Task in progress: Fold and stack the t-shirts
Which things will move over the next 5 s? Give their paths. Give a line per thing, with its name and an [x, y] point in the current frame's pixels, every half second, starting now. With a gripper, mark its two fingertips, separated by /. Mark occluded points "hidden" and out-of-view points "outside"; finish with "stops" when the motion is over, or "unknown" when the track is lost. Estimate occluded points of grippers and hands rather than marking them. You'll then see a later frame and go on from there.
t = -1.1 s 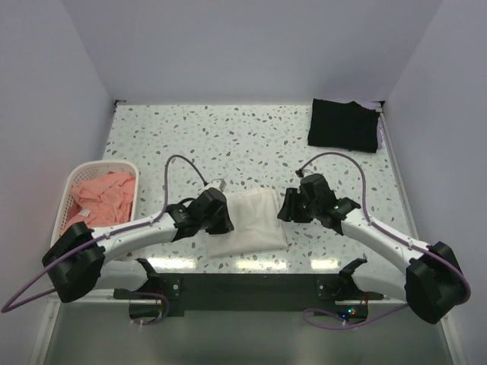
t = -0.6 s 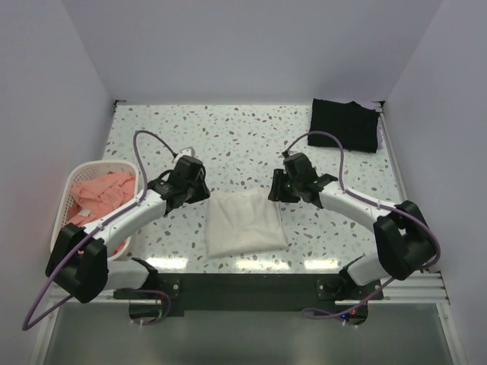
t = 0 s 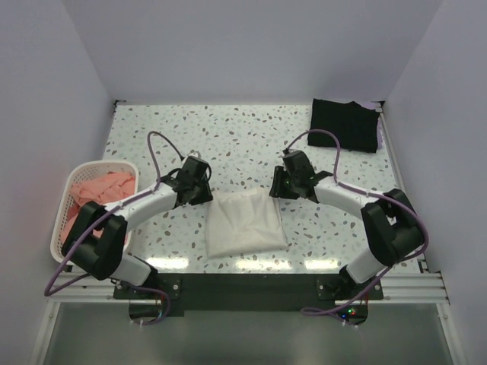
folded white t-shirt: [245, 222] [245, 222] [245, 222] [242, 212] [238, 208] [237, 208] [238, 208] [240, 208] [244, 209] [245, 210] [249, 199]
robot's left gripper: [205, 199]/[211, 197] [209, 198]/[214, 197] [212, 197]/[212, 197] [200, 186]/[200, 186] [190, 176]/[201, 170] [238, 193]/[238, 193] [244, 222]/[244, 222] [250, 217]/[250, 217] [258, 223]/[258, 223] [256, 224]/[256, 224] [248, 224]/[248, 224]
robot's right gripper: [270, 194]/[279, 194] [269, 194]/[276, 195] [271, 195]/[271, 195] [279, 180]/[279, 180] [268, 164]/[282, 166] [273, 170]/[287, 173] [278, 178]/[290, 181] [278, 178]/[290, 182] [273, 180]/[290, 185] [259, 197]/[277, 198] [259, 200]/[265, 200]

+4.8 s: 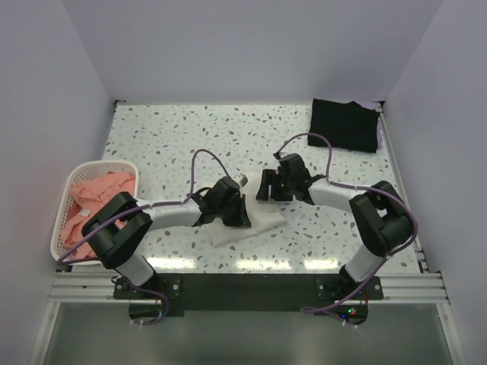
folded white t-shirt: [244, 209] [254, 187] [264, 164] [279, 141] [302, 126] [321, 118] [331, 115] [335, 116] [338, 118] stops
robot's left gripper: [250, 224]/[250, 224] [240, 212]/[240, 212] [218, 186]/[218, 186] [205, 191]/[205, 191] [206, 192]/[206, 192] stops
robot's right gripper: [257, 198]/[272, 198] [263, 199]/[263, 199] [283, 165]/[283, 165] [298, 119]/[298, 119] [321, 103]/[321, 103] [337, 90]/[337, 90] [346, 84]/[347, 84] [355, 94]/[356, 94] [362, 98]/[364, 98] [350, 91]/[376, 93] [293, 131]/[320, 133]

